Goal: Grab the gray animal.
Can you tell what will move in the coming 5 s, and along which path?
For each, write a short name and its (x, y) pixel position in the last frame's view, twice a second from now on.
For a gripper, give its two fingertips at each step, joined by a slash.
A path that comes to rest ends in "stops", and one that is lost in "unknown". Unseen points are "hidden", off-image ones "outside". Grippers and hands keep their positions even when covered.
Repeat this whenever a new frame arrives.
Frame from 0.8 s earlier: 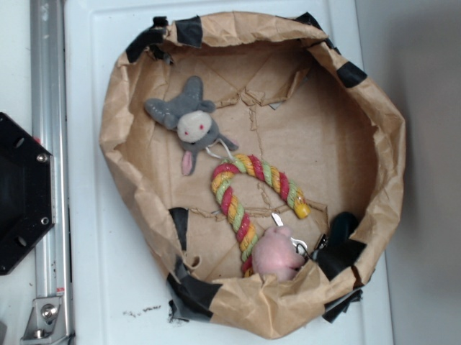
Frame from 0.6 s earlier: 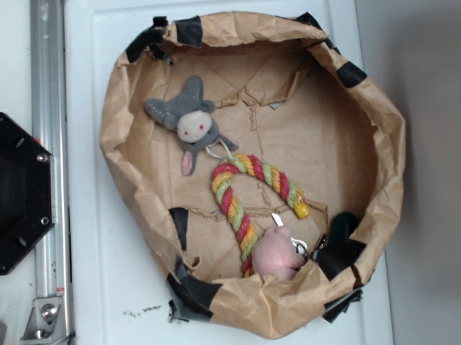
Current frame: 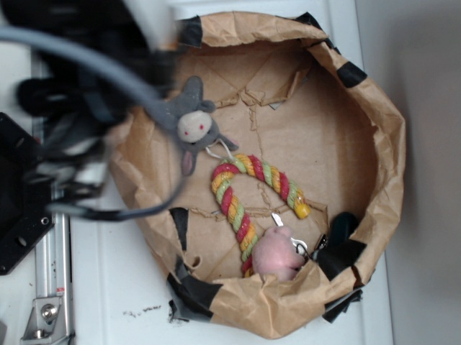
gray plush donkey: (189, 122) (189, 122) (189, 122) (189, 122) hidden hidden hidden hidden (184, 115) hidden hidden
robot's right gripper: (133, 71)/(107, 170) (232, 117)/(195, 179) (215, 162)/(180, 218) (216, 162)/(180, 219) (222, 105)/(186, 158) (226, 108)/(191, 159) (226, 105)/(200, 143) (227, 144)/(213, 168) (271, 182)/(266, 208) (225, 100)/(205, 153) (193, 92)/(162, 150)

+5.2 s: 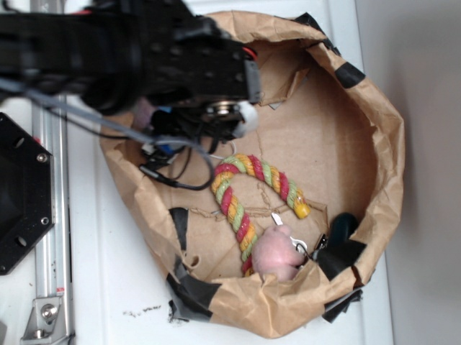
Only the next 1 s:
robot's right gripper: (199, 91)/(169, 145) (208, 85)/(186, 129) (214, 103)/(195, 149)

